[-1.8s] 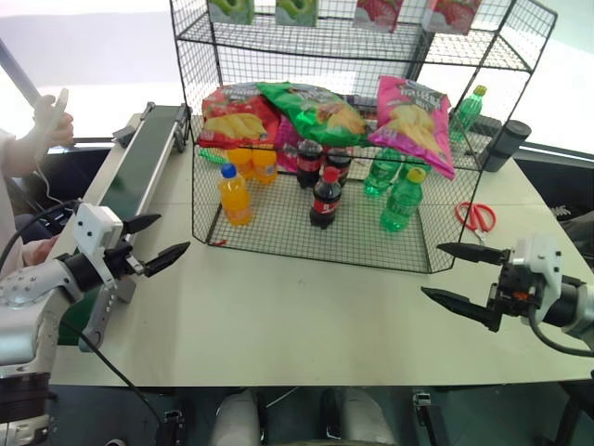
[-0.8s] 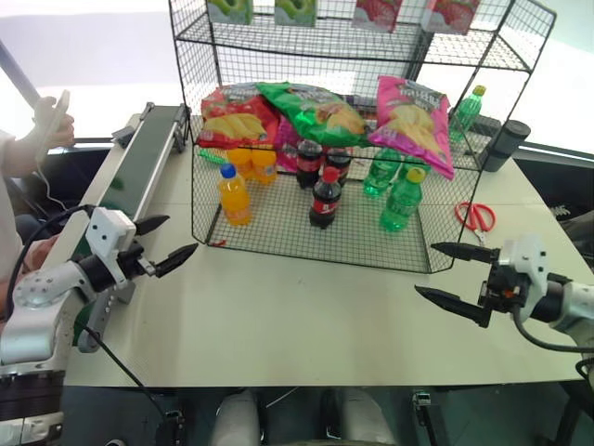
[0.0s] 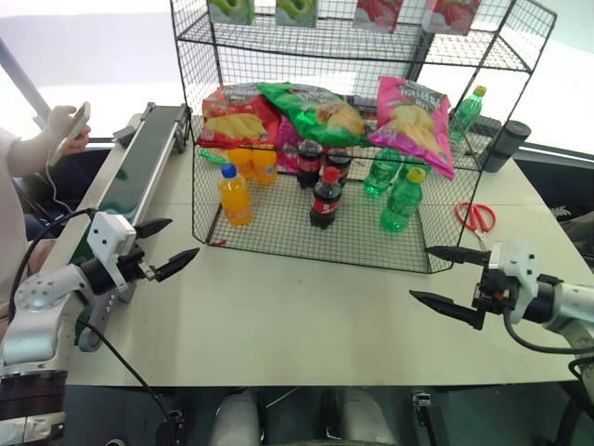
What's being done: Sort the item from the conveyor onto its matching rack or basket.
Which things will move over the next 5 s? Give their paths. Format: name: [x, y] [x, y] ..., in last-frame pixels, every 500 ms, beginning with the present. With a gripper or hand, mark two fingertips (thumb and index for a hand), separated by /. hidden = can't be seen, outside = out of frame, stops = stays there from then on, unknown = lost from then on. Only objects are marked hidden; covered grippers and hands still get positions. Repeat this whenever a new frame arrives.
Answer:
pink chip bag: [413, 123] [413, 123] [421, 125] [236, 135] [126, 121] [140, 113] [148, 124] [140, 142] [124, 163] [110, 188] [95, 219]
white smartphone: [70, 134] hidden hidden [69, 144] hidden [0, 124] [9, 126] [28, 127] [42, 128] stops
left gripper: [173, 220]/[200, 248] [174, 229]/[200, 256] [175, 227]/[200, 256] [176, 229]/[202, 259] [178, 230]/[203, 260] [176, 227]/[202, 257] [169, 229]/[197, 257] [144, 229]/[177, 260] [85, 236]/[128, 272] [30, 252]/[79, 287] [24, 254]/[69, 291]
right gripper: [425, 249]/[408, 291] [423, 247]/[408, 289] [423, 251]/[408, 293] [422, 252]/[408, 295] [416, 252]/[404, 295] [414, 250]/[403, 292] [409, 250]/[398, 292] [374, 242]/[364, 284] [329, 237]/[323, 279] [317, 234]/[315, 279] [321, 227]/[318, 270]
hand on the left: [75, 109]/[90, 128] outside outside [76, 119]/[91, 139] [32, 107]/[42, 133] [15, 97]/[19, 123] [23, 96]/[30, 122] [38, 98]/[51, 121] [45, 100]/[63, 121] [44, 104]/[62, 122] [44, 107]/[61, 123]
hand on the right: [56, 241]/[48, 251] [362, 108]/[370, 88] [401, 101]/[415, 89] [234, 76]/[240, 38] [114, 87]/[124, 67] [149, 115]/[157, 99] [162, 122]/[170, 109] [103, 186]/[106, 186] [42, 253]/[37, 265] [41, 255]/[34, 266] [38, 255]/[30, 267]

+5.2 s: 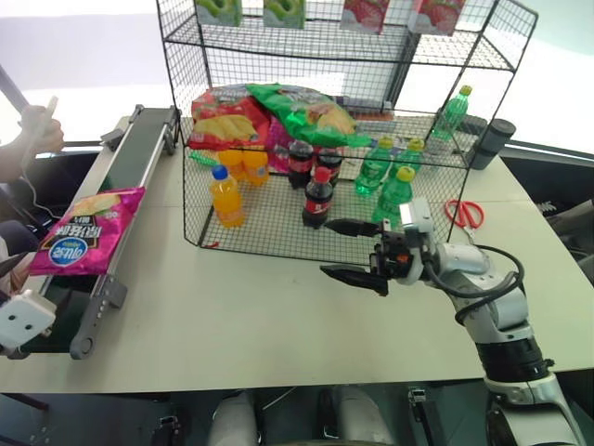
pink chip bag: [88, 233] [81, 238] [79, 234] [94, 225] [185, 240] [266, 227] [267, 218] [263, 222] [262, 222] [268, 225] [274, 228]
left gripper: [29, 252]/[71, 291] [40, 241]/[71, 271] [53, 227]/[73, 249] [82, 219]/[86, 226] [166, 217]/[161, 223] [243, 199]/[237, 205] [252, 195]/[246, 201] [251, 198]/[245, 203] [247, 194]/[242, 200] [245, 192]/[240, 198] [244, 190]/[238, 196]
right gripper: [323, 224]/[319, 267] [327, 225]/[321, 269] [332, 227]/[324, 271] [333, 230]/[326, 273] [333, 238]/[329, 280] [336, 244]/[335, 281] [330, 235]/[328, 271] [319, 240]/[322, 275] [316, 243]/[317, 276] [317, 248]/[318, 278] [317, 252]/[320, 279]
hand on the right: [34, 256]/[27, 269] outside outside outside outside [43, 252]/[37, 263] stops

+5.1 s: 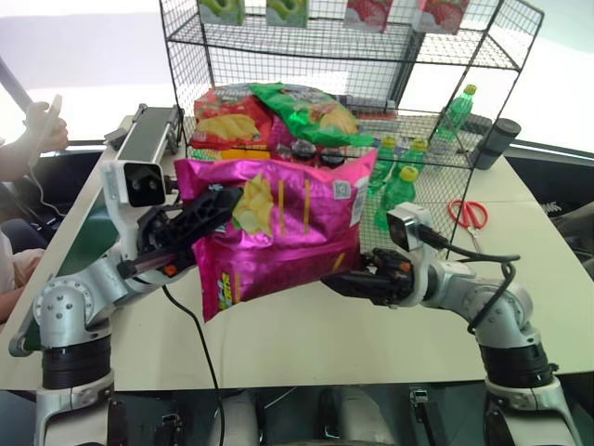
pink chip bag: [276, 229] [283, 231] [291, 237] [341, 233] [428, 167] [450, 116] [435, 115] [419, 113] [408, 117] [410, 121] [414, 123]
left gripper: [243, 190]/[238, 195] [238, 197]/[234, 199] [233, 208]/[231, 206] [235, 236]/[234, 216] [258, 249]/[248, 217] [277, 236]/[263, 203] [282, 236]/[266, 202] [287, 235]/[269, 201] [291, 236]/[271, 202] [294, 240]/[274, 205] [236, 237]/[211, 206]
right gripper: [317, 253]/[320, 280] [320, 258]/[321, 278] [324, 264]/[322, 274] [360, 261]/[357, 266] [436, 201]/[432, 206] [469, 142]/[462, 152] [464, 122]/[452, 142] [458, 101]/[441, 131] [452, 99]/[421, 144] [437, 122]/[407, 164] [430, 194]/[408, 233]

